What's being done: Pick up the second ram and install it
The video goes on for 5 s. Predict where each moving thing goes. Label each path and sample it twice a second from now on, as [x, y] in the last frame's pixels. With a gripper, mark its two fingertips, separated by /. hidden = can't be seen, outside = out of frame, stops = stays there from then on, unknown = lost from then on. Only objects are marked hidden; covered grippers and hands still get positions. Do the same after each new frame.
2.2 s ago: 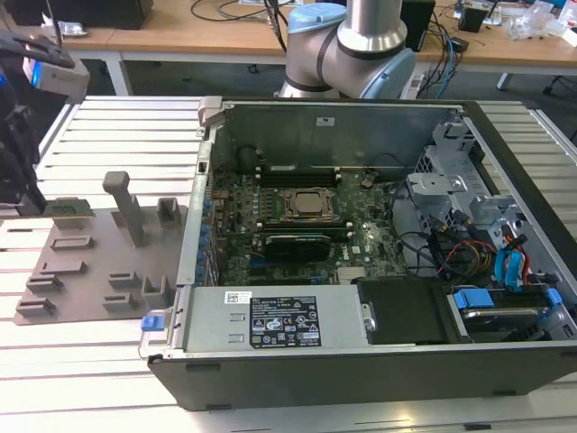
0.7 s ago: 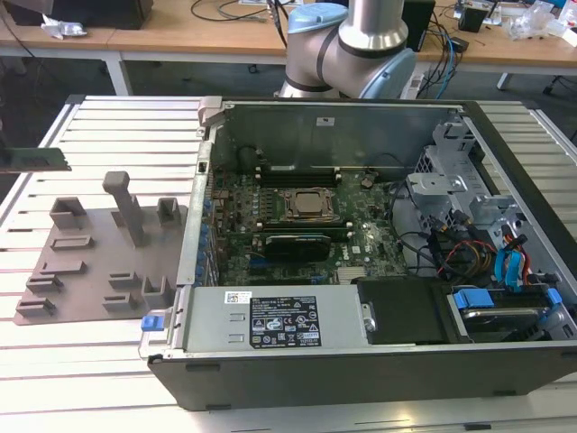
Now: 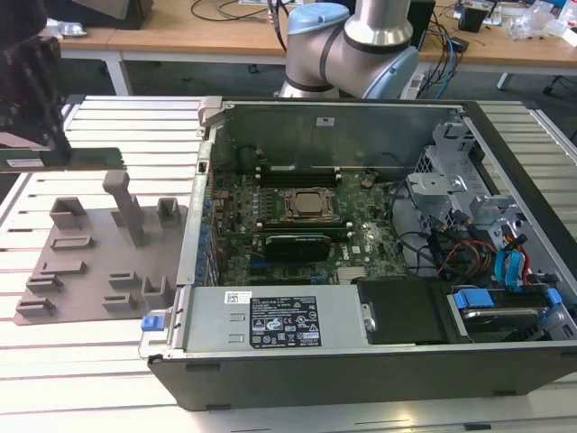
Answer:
green RAM stick: [50, 160] [87, 159] [122, 158] [157, 158] [198, 156] [238, 155] [279, 153] [320, 152] [322, 158] [323, 164] [325, 170]
gripper: [74, 157]/[73, 160] [111, 157]/[110, 160] [143, 157]/[143, 159] [180, 156]/[180, 158] [219, 154]/[219, 156] [263, 157]/[263, 159] [300, 156]/[300, 158] [326, 152]/[326, 154] [337, 149]/[337, 151] [338, 154]/[339, 156] [333, 167]/[333, 169]

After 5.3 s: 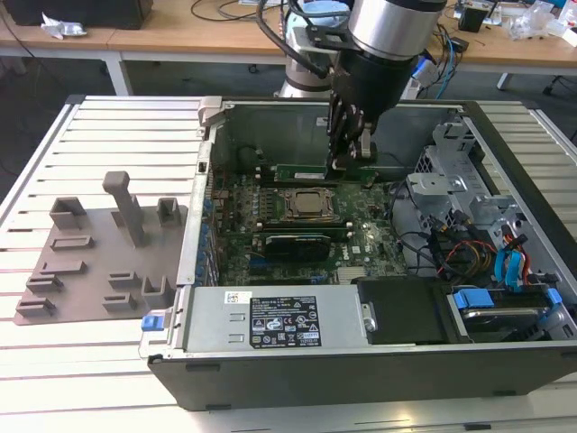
green RAM stick: [325, 174] [333, 177] [334, 180] [331, 181] [329, 182] [326, 183] [320, 188] [314, 193] [308, 197] [304, 202] [305, 208]
gripper: [330, 175]/[331, 177] [340, 176]/[341, 178] [337, 179]/[337, 181] [336, 181]/[336, 183] [336, 181]/[336, 183] [332, 183]/[332, 185] [322, 190]/[323, 192] [316, 193]/[316, 195] [314, 196]/[314, 198] [306, 202]/[307, 204] [310, 207]/[311, 209]

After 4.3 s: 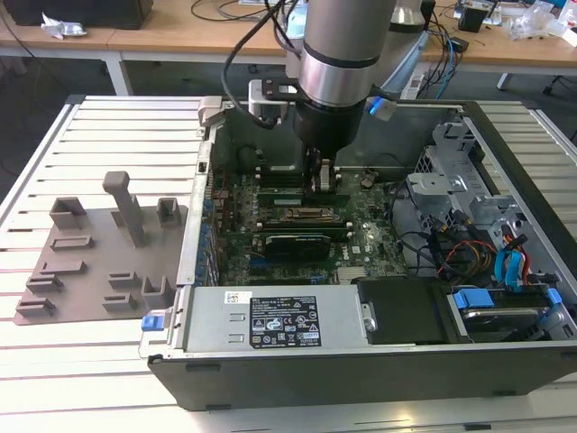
green RAM stick: [304, 200] [305, 206] [306, 211] [307, 216] stops
gripper: [309, 198]/[310, 200] [307, 205]/[307, 207] [311, 211]/[312, 213] [311, 215]/[311, 216] stops

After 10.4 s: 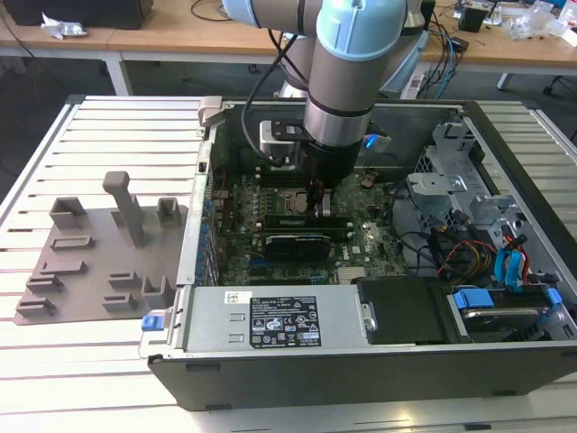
gripper: [311, 221]/[311, 223] [311, 221]/[311, 223] [311, 222]/[311, 223] [310, 223]/[311, 225] [311, 219]/[311, 225] [314, 196]/[314, 196] [314, 195]/[314, 195] [337, 202]/[337, 202] [341, 216]/[341, 216] [340, 218]/[340, 218] [333, 214]/[333, 214]

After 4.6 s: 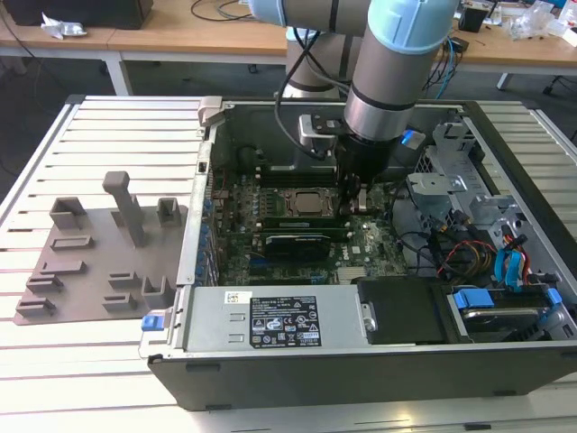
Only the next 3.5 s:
gripper: [340, 219]/[340, 219] [329, 214]/[329, 214] [309, 215]/[309, 215] [288, 216]/[288, 216] [284, 219]/[284, 219] [298, 213]/[298, 213] [301, 189]/[301, 189] [304, 166]/[304, 166]

